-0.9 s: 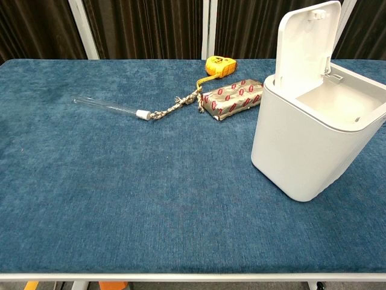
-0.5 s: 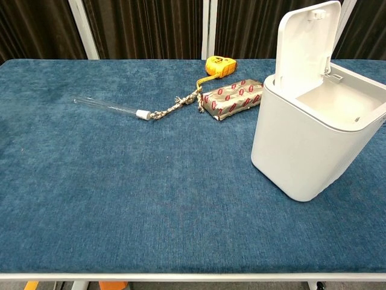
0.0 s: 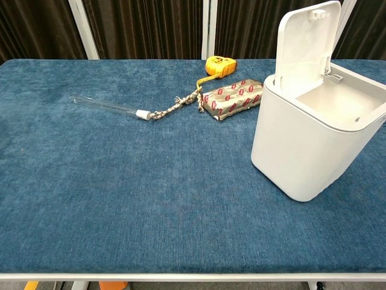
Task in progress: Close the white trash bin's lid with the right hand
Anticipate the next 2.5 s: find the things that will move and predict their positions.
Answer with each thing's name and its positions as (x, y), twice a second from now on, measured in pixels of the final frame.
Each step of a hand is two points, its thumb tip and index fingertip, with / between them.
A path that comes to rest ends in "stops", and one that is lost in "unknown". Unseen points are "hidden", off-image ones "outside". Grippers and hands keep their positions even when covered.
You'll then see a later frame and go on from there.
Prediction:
white trash bin lid: (307, 48) (307, 48) (309, 48) (322, 53) (329, 77) (334, 91)
black five-fingered robot hand: outside outside (350, 5)/(317, 1) (374, 22)/(299, 17) (375, 57)/(327, 64) (375, 78)/(344, 93)

